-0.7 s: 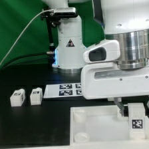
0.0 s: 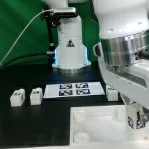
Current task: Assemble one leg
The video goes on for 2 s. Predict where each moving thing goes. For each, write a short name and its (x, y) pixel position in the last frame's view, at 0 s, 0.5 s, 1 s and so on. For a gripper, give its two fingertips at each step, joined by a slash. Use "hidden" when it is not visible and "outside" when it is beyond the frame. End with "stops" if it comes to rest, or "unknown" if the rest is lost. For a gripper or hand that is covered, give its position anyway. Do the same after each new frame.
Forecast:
gripper: (133, 113)/(142, 118) (138, 113)/(141, 120) (136, 113)/(137, 119) (137, 108)/(141, 119) (143, 98)/outside

